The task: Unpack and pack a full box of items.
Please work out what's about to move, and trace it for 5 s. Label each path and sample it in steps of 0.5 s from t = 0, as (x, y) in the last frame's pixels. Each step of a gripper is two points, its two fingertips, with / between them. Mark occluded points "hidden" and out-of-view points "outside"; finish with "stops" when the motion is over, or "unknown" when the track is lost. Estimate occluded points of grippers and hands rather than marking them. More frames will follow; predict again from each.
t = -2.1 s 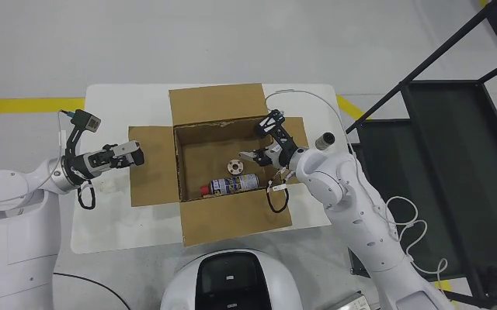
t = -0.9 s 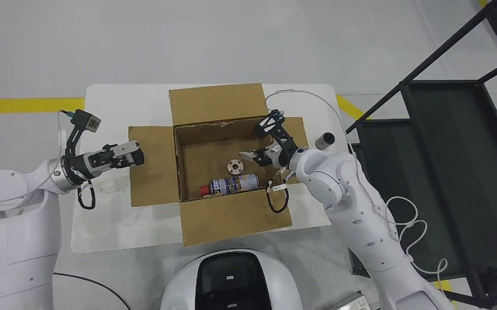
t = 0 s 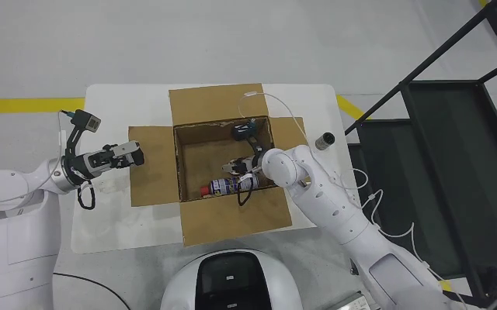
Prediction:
round metal flange: (235, 167) (235, 167) (235, 167) (235, 167) (235, 167) (232, 159) (238, 154) (238, 154) (261, 154) (284, 154) (305, 161)
robot's right gripper: (221, 169)/(257, 155) (215, 173)/(250, 157) (211, 174)/(247, 162) (214, 172)/(248, 162) (225, 168)/(238, 164) (222, 161)/(234, 157) (226, 158)/(239, 152) (226, 158)/(239, 152) (226, 158)/(239, 152) (253, 155)/(266, 150) (308, 165)/(320, 165)

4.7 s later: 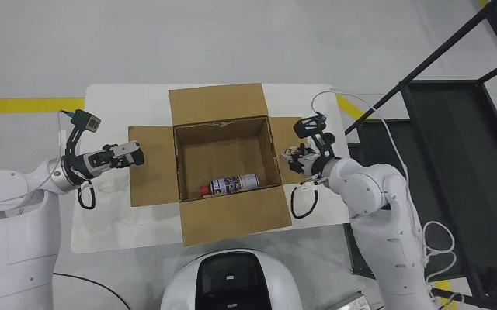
round metal flange: (293, 153) (314, 167) (323, 171) (324, 168) (325, 167) (325, 167) hidden hidden hidden hidden hidden
robot's left gripper: (146, 151)/(136, 145) (146, 151)/(136, 145) (146, 151)/(136, 145) (146, 151)/(136, 145) (146, 151)/(136, 145) (146, 151)/(136, 145) (146, 151)/(136, 145) (146, 151)/(136, 145) (146, 151)/(136, 145) (146, 151)/(136, 145) (125, 145)/(104, 136)
robot's right gripper: (279, 156)/(292, 152) (311, 170)/(322, 170) (313, 168)/(324, 171) (319, 164)/(330, 168) (313, 161)/(329, 168) (320, 153)/(351, 169) (272, 144)/(312, 136) (238, 163)/(272, 137) (230, 169)/(254, 131) (232, 181)/(235, 140) (232, 182)/(234, 140)

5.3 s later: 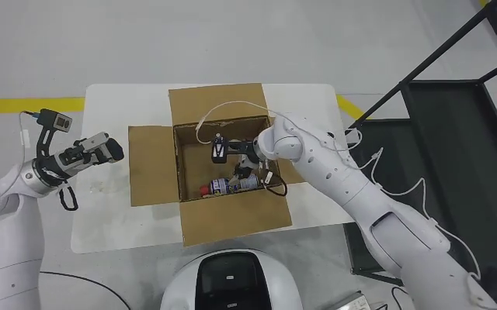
blue spray can with red cap: (230, 185) (230, 185) (231, 181) (232, 177) (227, 165) (221, 154) (230, 148) (257, 147) (270, 146) (298, 150) (345, 160)
robot's right gripper: (231, 187)/(233, 147) (229, 195)/(229, 157) (227, 196)/(229, 159) (226, 192)/(229, 164) (226, 173)/(228, 156) (217, 164)/(218, 146) (219, 161)/(220, 139) (257, 163)/(263, 138) (257, 163)/(263, 138) (293, 152)/(303, 130) (333, 162)/(347, 146)

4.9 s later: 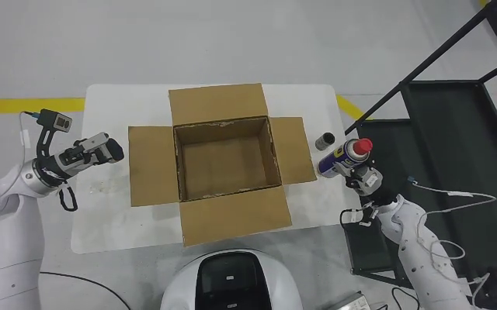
blue spray can with red cap: (343, 159) (353, 166) (360, 173) (352, 175) (344, 177) (345, 183) (346, 184) (346, 184) (347, 183) (343, 177) (324, 171)
robot's right gripper: (333, 162)/(347, 146) (333, 162)/(347, 146) (352, 175)/(367, 166) (339, 176)/(355, 169) (334, 174)/(350, 168) (329, 182)/(356, 170) (337, 197)/(370, 183) (331, 189)/(361, 174) (337, 180)/(351, 173) (334, 178)/(350, 164) (303, 178)/(319, 159)

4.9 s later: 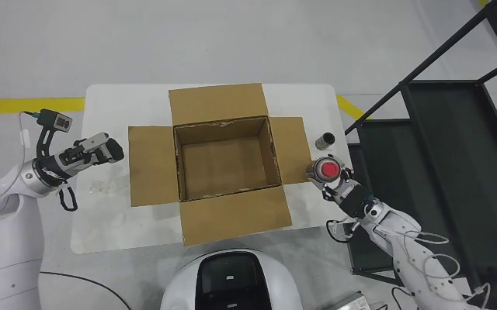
blue spray can with red cap: (324, 171) (323, 171) (287, 169) (264, 161) (244, 165) (234, 167) (232, 170) (231, 183) stops
robot's left gripper: (124, 145)/(104, 136) (124, 145)/(104, 136) (124, 145)/(104, 136) (124, 145)/(104, 136) (122, 143)/(103, 133) (115, 142)/(95, 132) stops
robot's right gripper: (307, 177)/(323, 158) (303, 178)/(319, 159) (276, 178)/(288, 154) (249, 172)/(260, 147) (241, 177)/(248, 152) (232, 178)/(231, 156) (236, 182)/(234, 162) (226, 197)/(221, 156) (244, 180)/(256, 132) (289, 177)/(312, 137) (290, 176)/(314, 137)

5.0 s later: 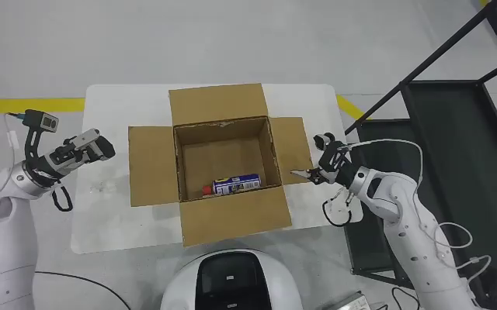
round metal flange: hidden hidden (325, 167) (324, 167) (322, 165) (317, 159) (311, 154) (302, 149) (265, 146) (245, 156) (238, 163)
robot's right gripper: (290, 176)/(314, 137) (319, 174)/(347, 152) (311, 177)/(339, 159) (308, 177)/(335, 161) (313, 171)/(329, 163) (327, 157)/(337, 152) (302, 157)/(311, 147) (297, 158)/(306, 147) (256, 157)/(262, 143) (234, 169)/(237, 156) (236, 172)/(240, 155)

